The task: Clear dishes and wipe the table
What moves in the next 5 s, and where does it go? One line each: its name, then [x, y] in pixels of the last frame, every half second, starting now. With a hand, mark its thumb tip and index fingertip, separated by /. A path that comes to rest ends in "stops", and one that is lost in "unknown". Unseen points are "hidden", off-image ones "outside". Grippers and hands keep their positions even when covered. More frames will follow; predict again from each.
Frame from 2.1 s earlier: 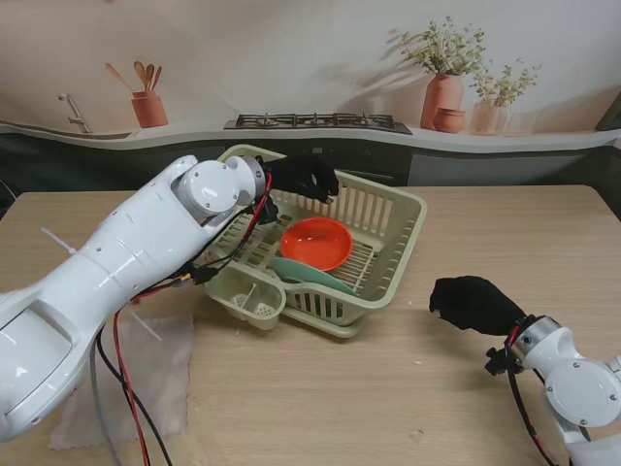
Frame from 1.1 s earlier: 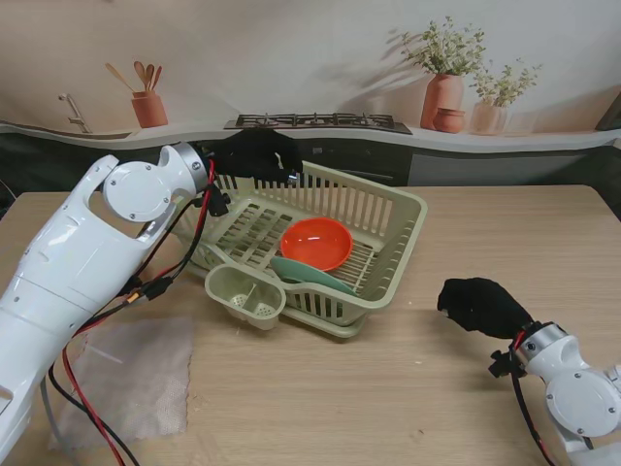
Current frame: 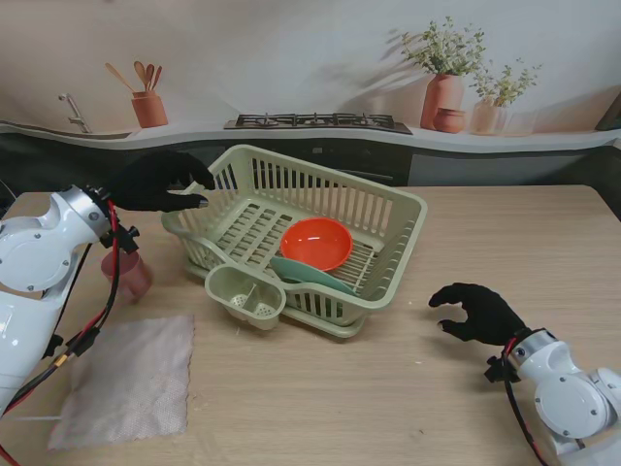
left robot hand: [207, 203]/[213, 187] [164, 216]/[169, 197] [145, 231]/[148, 210] [135, 246]/[135, 223] [128, 262]/[126, 237] [129, 278]/[126, 253] [132, 288]/[128, 260] [128, 293]/[122, 263] [131, 290]/[124, 261] [134, 284]/[125, 255] [139, 284]/[130, 257]
right robot hand: [439, 324]/[430, 305] [436, 329]/[428, 308] [434, 331]/[425, 310] [433, 332]/[424, 311] [432, 333]/[423, 312] [432, 333]/[423, 314] [430, 334]/[421, 314] [427, 336]/[419, 316] stops

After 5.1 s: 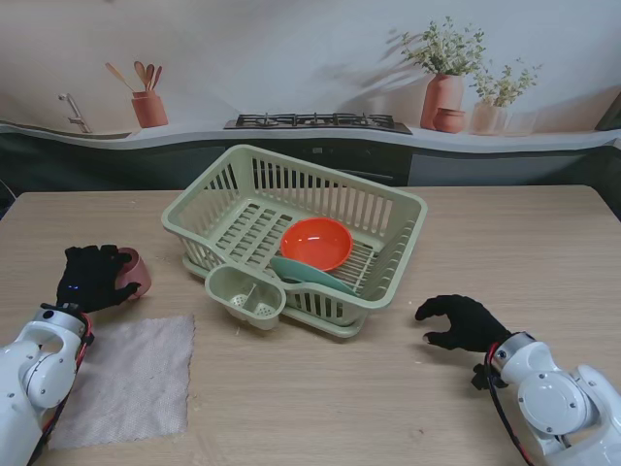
pink mug: [126, 274] [126, 274] [126, 274] [125, 273] [124, 266] [119, 264] [103, 254] [105, 227] [120, 193] [158, 177] [187, 172]
left robot hand: [140, 284]/[131, 257] [141, 284]/[132, 258] [139, 281]/[133, 261] [136, 278]/[132, 262] [127, 278]/[127, 261] [124, 275]/[124, 258] [110, 269]/[110, 250] [112, 242]/[109, 223] [122, 209]/[121, 189] [156, 188]/[158, 167] [185, 181]/[189, 158]

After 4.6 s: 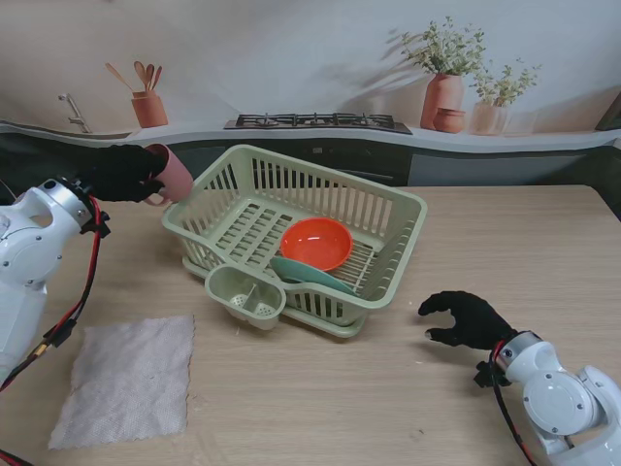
pink mug: [166, 174] [193, 172] [221, 170] [237, 174] [245, 183] [250, 195] [250, 205] [252, 211] [255, 212] stops
left robot hand: [163, 184]/[165, 162] [192, 180]/[197, 157] [221, 176]/[228, 152] [237, 179]/[247, 156] [246, 187]/[257, 166] [253, 198]/[263, 178] [252, 209]/[262, 189] [252, 215]/[262, 197] [253, 219]/[262, 200] [253, 219]/[258, 206] [252, 208]/[256, 197]

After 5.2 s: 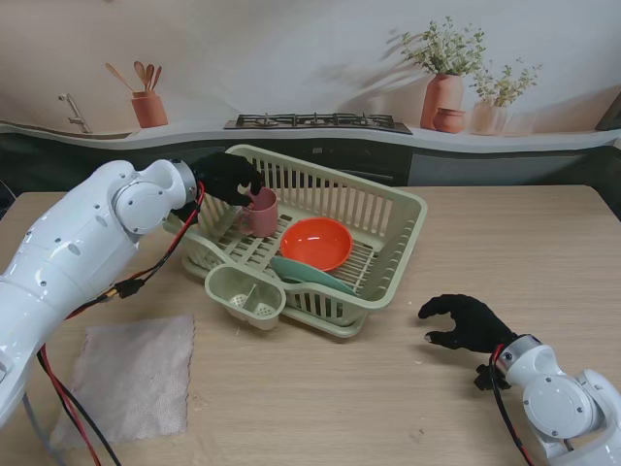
left robot hand: [251, 203]/[255, 192] [246, 188]/[249, 177] [221, 191]/[224, 178] [192, 207]/[194, 190] [163, 229]/[164, 210] [145, 253]/[145, 232] [129, 266]/[127, 246] [115, 272]/[110, 252] [117, 283]/[111, 264] [127, 307]/[121, 287] [138, 331]/[131, 308]

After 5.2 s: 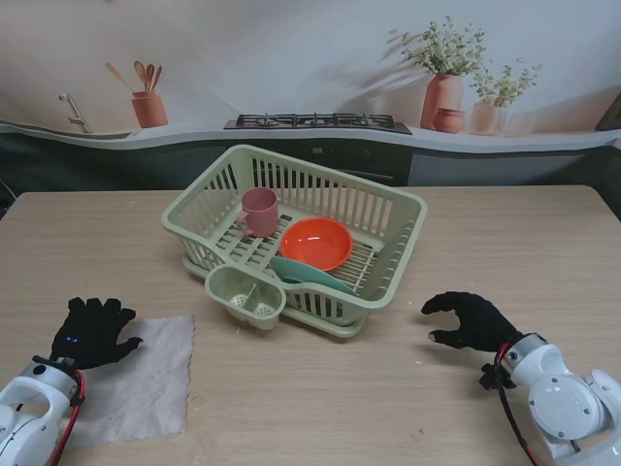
pale grey cloth: [129, 382] [129, 382] [130, 382] [132, 375] [131, 359] [132, 341] [124, 354] [117, 358] [113, 352] [108, 354] [103, 355]
left robot hand: [142, 340]/[135, 315] [146, 365]/[136, 333] [155, 374]/[141, 339] [151, 371]/[143, 335] [134, 350]/[142, 327] [134, 330]/[142, 311] [124, 343]/[132, 324] [118, 346]/[126, 326] [116, 339]/[124, 319] [109, 345]/[117, 324] [105, 346]/[112, 325]

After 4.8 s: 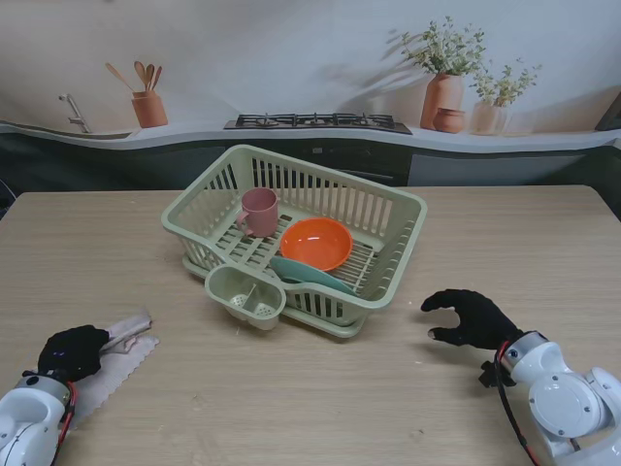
pale grey cloth: [100, 365] [108, 337] [117, 312] [115, 330] [106, 343] [119, 312] [117, 320] [119, 313] [123, 302] [126, 292] [114, 324]
left robot hand: [100, 357]/[108, 336] [113, 327]/[120, 307] [122, 300]/[129, 282] [118, 322]/[125, 302] [110, 340]/[116, 319] [120, 302]/[127, 283] [120, 310]/[127, 291] [122, 303]/[129, 284] [124, 291]/[132, 273] [127, 281]/[134, 264] [116, 317]/[125, 298]

